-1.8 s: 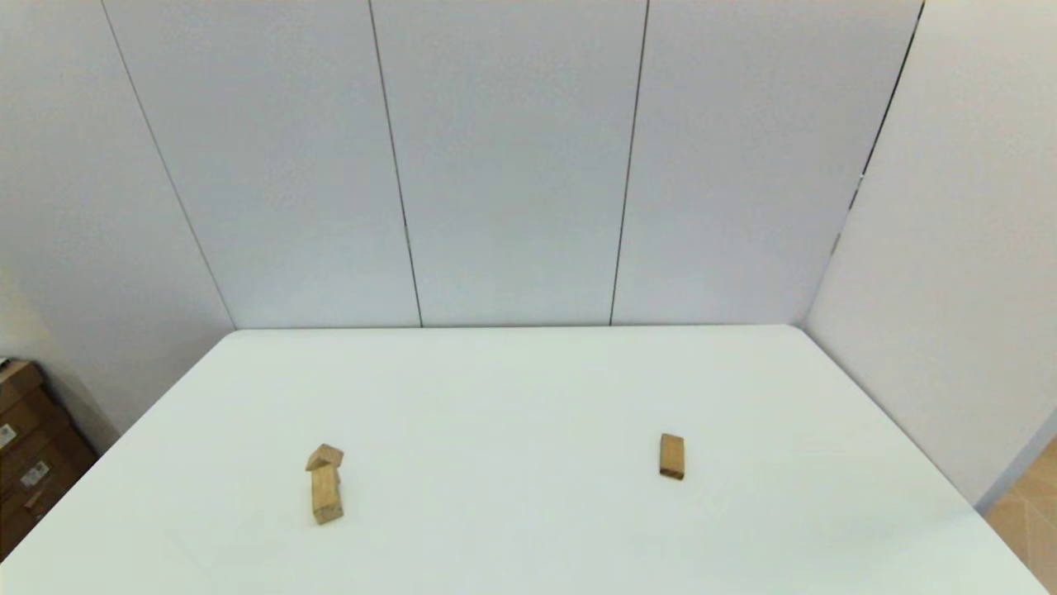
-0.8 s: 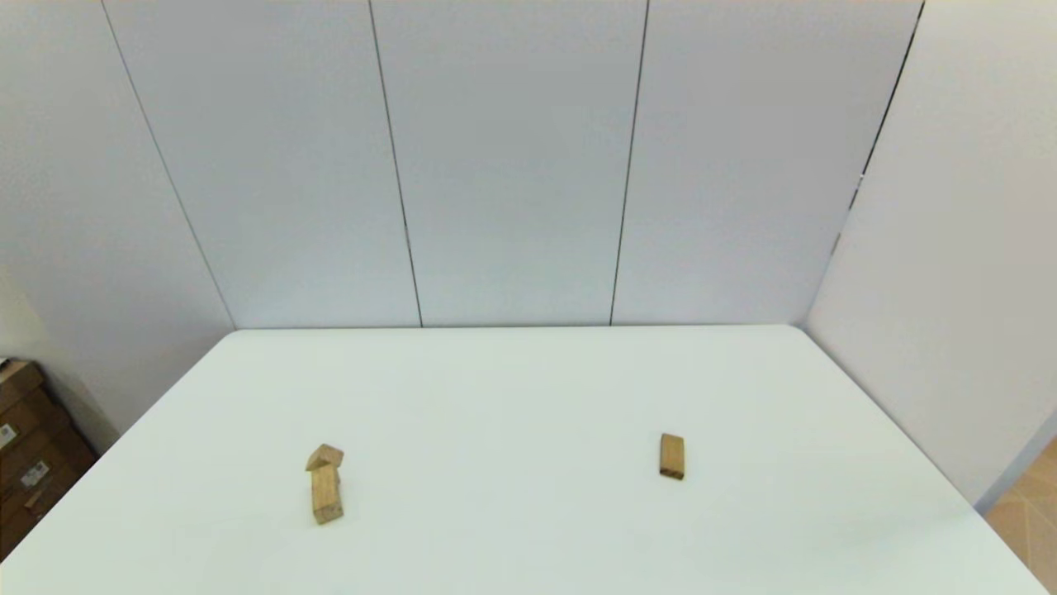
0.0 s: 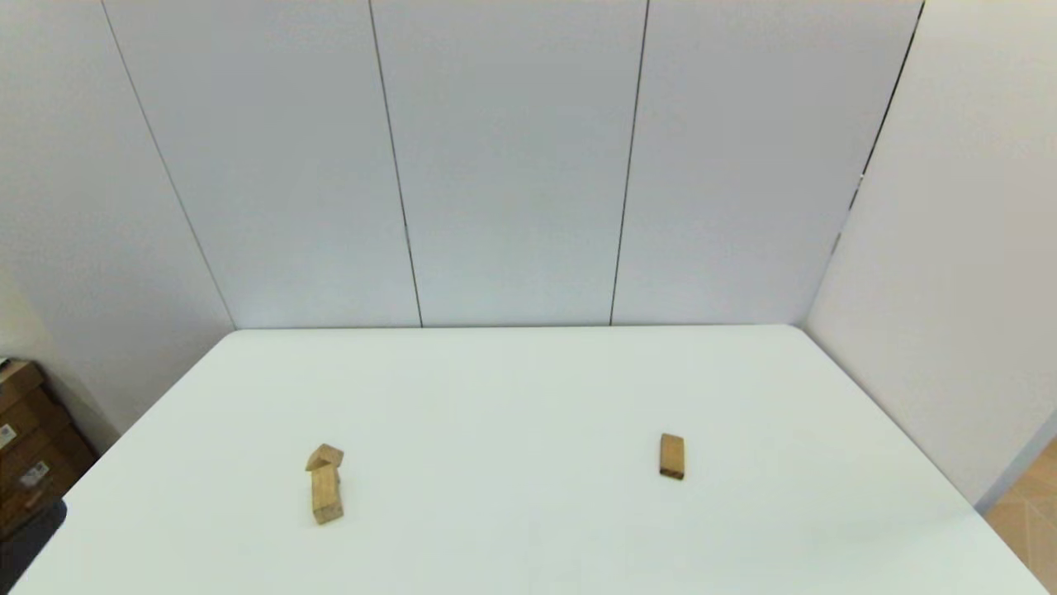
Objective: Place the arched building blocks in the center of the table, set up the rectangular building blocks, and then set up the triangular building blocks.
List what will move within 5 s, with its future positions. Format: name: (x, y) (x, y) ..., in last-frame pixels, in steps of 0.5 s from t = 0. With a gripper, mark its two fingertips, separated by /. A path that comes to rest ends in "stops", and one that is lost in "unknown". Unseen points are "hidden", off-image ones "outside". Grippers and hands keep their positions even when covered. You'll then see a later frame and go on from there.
arched wooden block: (327, 494) (327, 494) (327, 494) (327, 494) (327, 494) (327, 494) (327, 494) (319, 496) (316, 473) (340, 437) (398, 441)
robot's left gripper: outside/(61, 519) (36, 463)/(150, 464) (120, 524)/(222, 519) (197, 527)/(295, 493) (246, 504)/(331, 470) (265, 501)/(344, 471) (268, 514)/(346, 485) (295, 508)/(330, 495) (306, 493)/(324, 486) (315, 425)/(332, 424) (349, 392)/(357, 404)

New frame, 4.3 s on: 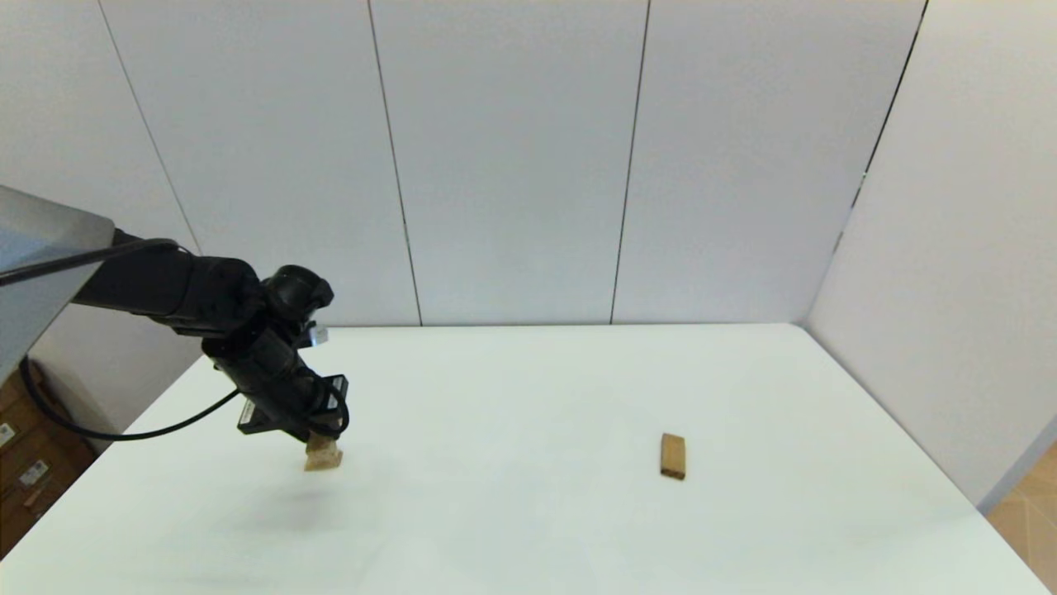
arched wooden block: (320, 436) (378, 440) (436, 443) (492, 447) (506, 466) (522, 477) (529, 481) (531, 484) (528, 489) stops
robot's left gripper: (313, 447)/(331, 443) (332, 398)/(343, 406) (399, 399)/(400, 415) (479, 438)/(478, 456) (499, 460)/(499, 477) (511, 467)/(511, 484) (519, 473)/(520, 490) (519, 475)/(520, 492) (518, 480)/(519, 497) (518, 481)/(519, 499) (517, 476)/(517, 509)

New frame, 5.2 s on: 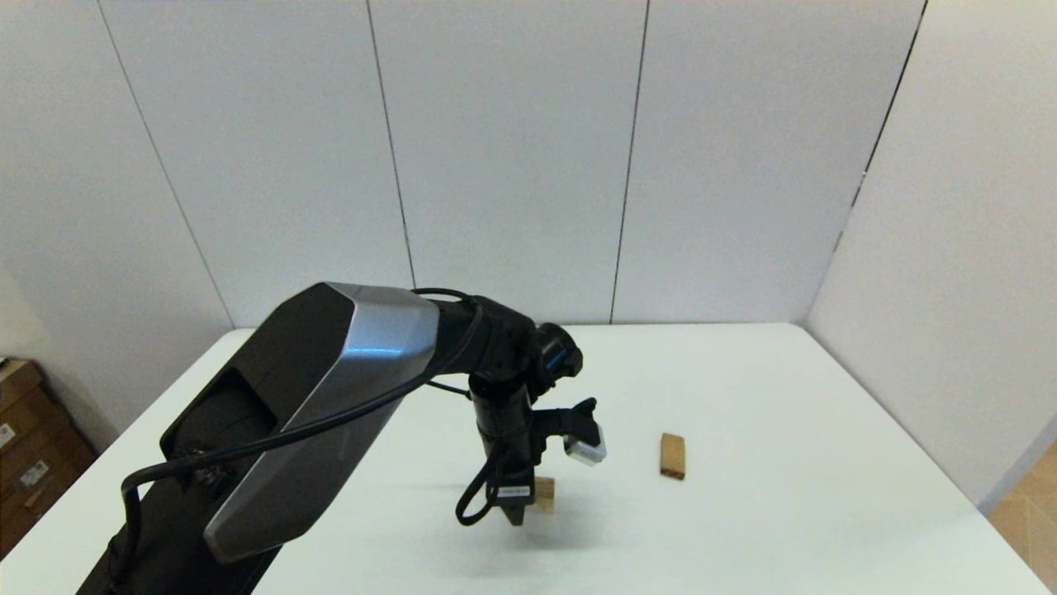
robot's left gripper: (514, 472)/(515, 517) (498, 430)/(505, 489) (401, 323)/(437, 373) (163, 253)/(240, 305) outside/(54, 318) outside outside outside outside/(12, 577) outside outside

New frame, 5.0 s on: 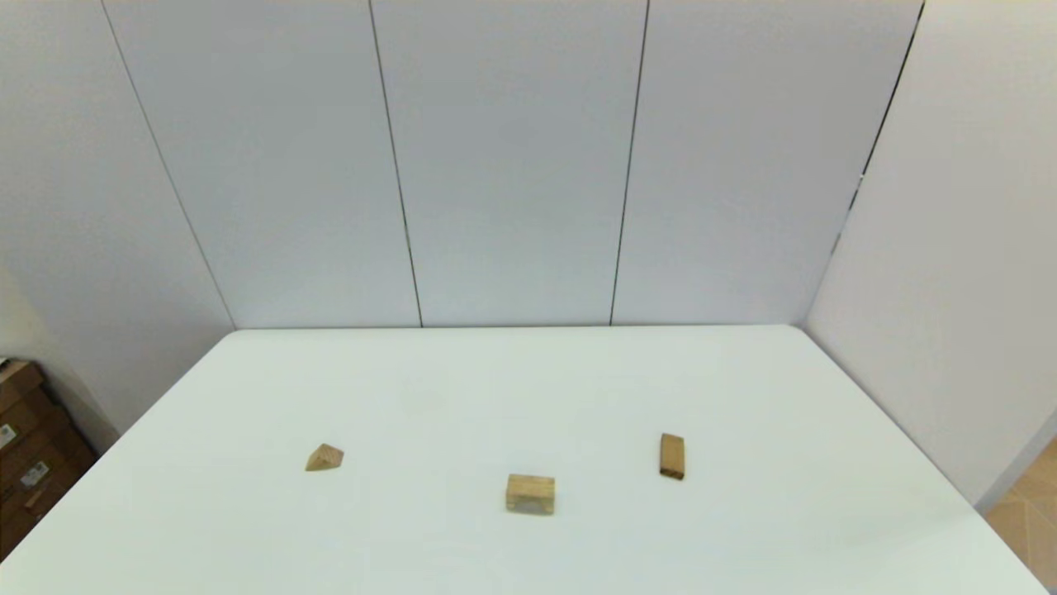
robot's right gripper: outside outside outside outside outside outside (961, 412)/outside (864, 407)/(952, 396) (803, 423)/(887, 414) (728, 437)/(824, 448) (688, 437)/(777, 458)

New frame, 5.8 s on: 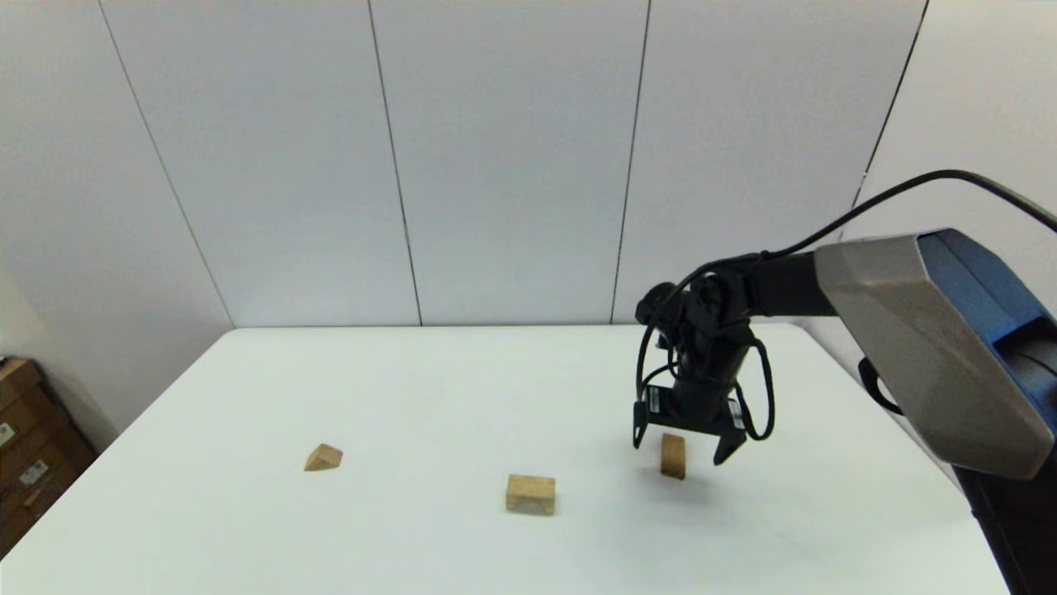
rectangular wooden block: (672, 456) (672, 456) (672, 456) (672, 455) (674, 429) (678, 409) (701, 418) (726, 448) (679, 476) (594, 477) (563, 497)
robot's right gripper: (643, 447)/(716, 460) (637, 455)/(707, 467) (648, 456)/(696, 465) (665, 458)/(681, 461) (667, 428)/(683, 430) (670, 411)/(685, 410) (703, 430)/(713, 420) (738, 464)/(734, 446) (692, 493)/(684, 472) (603, 492)/(598, 472) (572, 510)/(570, 491)

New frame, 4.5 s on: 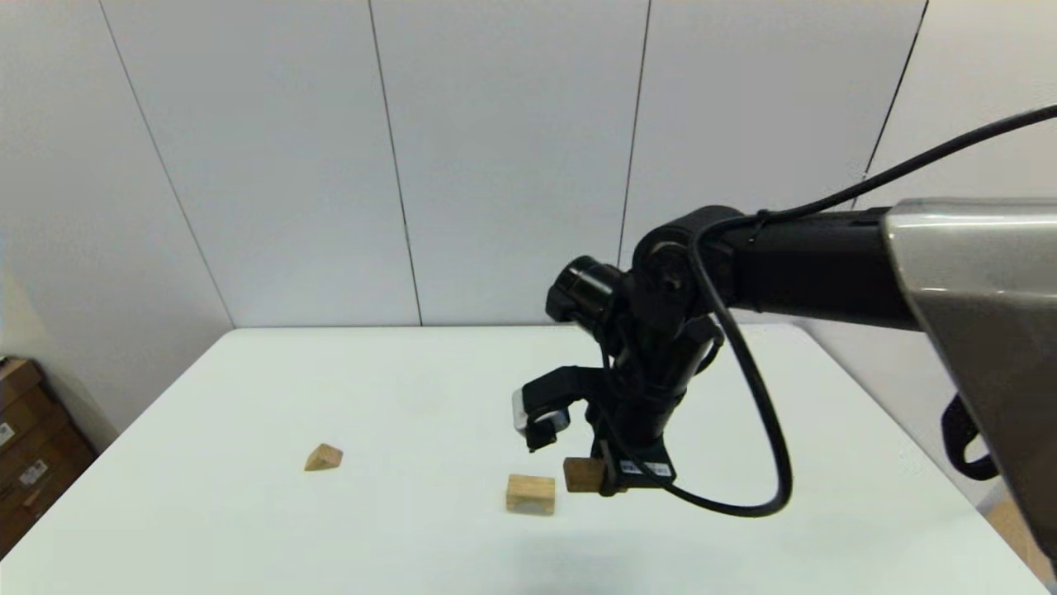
rectangular wooden block: (596, 476) (565, 496) (537, 484) stops
robot's right gripper: (607, 490)/(602, 470) (575, 511)/(572, 492) (543, 496)/(543, 478) (529, 486)/(530, 468) (535, 488)/(536, 471) stops

